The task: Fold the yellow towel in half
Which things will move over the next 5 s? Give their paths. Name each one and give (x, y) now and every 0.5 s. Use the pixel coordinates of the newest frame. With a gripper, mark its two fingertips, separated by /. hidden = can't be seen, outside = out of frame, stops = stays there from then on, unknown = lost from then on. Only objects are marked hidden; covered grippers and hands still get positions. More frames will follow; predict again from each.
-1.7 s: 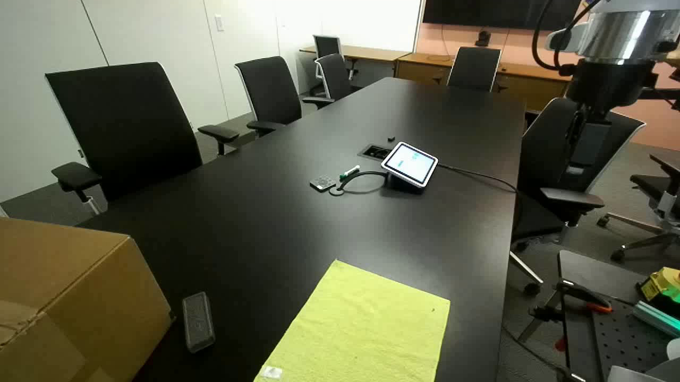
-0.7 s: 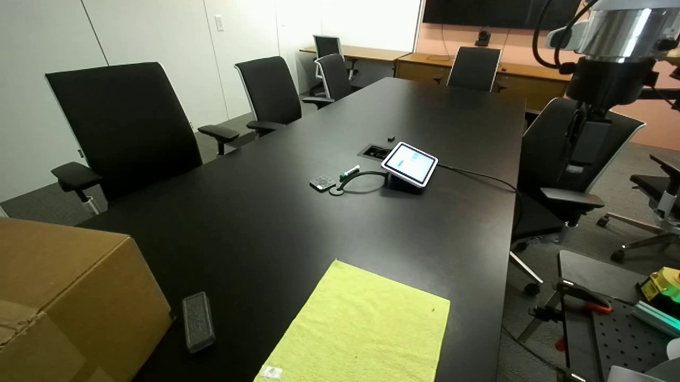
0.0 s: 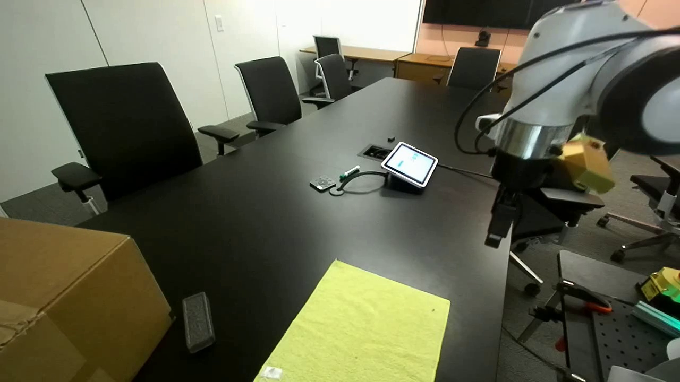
gripper: (498, 216)/(491, 242) (464, 263)/(452, 289) (448, 293)/(435, 320) (450, 309)/(438, 336) (452, 302)/(438, 327) (448, 298)/(433, 321) (447, 297)/(432, 319) (441, 301)/(432, 316) (433, 302)/(432, 304) (432, 294)/(431, 296) (399, 261)/(398, 262)

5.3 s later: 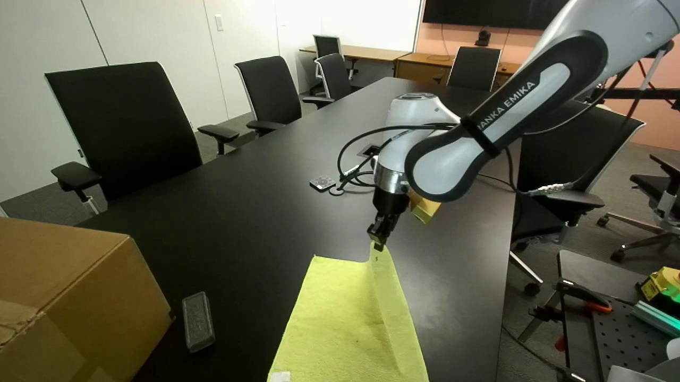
yellow towel: (351, 331) (343, 335) (338, 337) (335, 338) stops
gripper: (380, 247)/(379, 249) (343, 255)/(342, 256) (317, 251)/(313, 255) (331, 244)/(315, 261) (346, 276)/(334, 310) (366, 312)/(370, 355) (374, 327)/(374, 371) (378, 317)/(374, 357) (384, 316)/(375, 356) (390, 326)/(378, 365) (396, 330)/(380, 368)

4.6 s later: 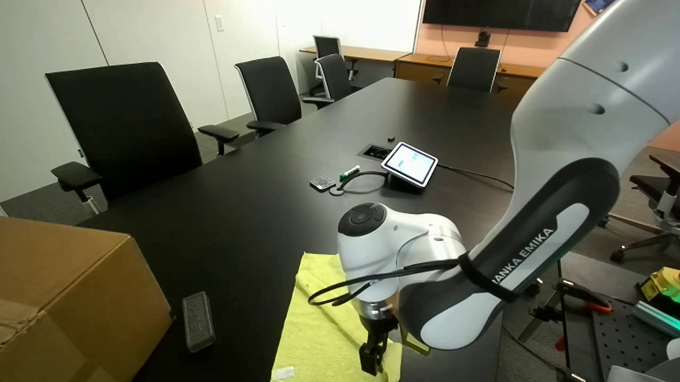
yellow towel: (334, 333) (334, 333) (334, 333) (335, 331) (336, 330) (336, 327) (332, 324) (321, 328) (310, 331) (287, 335) (278, 335)
gripper: (391, 327)/(378, 366) (397, 330)/(381, 369) (399, 329)/(381, 366) (399, 335)/(383, 370) (395, 347)/(389, 360) (392, 347)/(391, 349) (375, 317)/(375, 319) (346, 310)/(345, 312) (313, 335)/(312, 338) (275, 337)/(275, 339) (265, 343)/(265, 345)

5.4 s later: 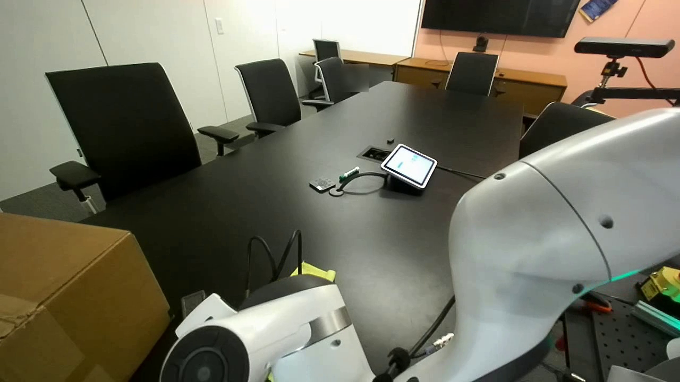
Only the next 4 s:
gripper: (257, 344)/(257, 346) (249, 353)/(250, 355) (233, 345)/(233, 355) (204, 307)/(191, 350) (245, 259)/(230, 302) (297, 207)/(280, 241) (319, 191)/(296, 221) (337, 190)/(313, 218) (367, 189)/(344, 217)

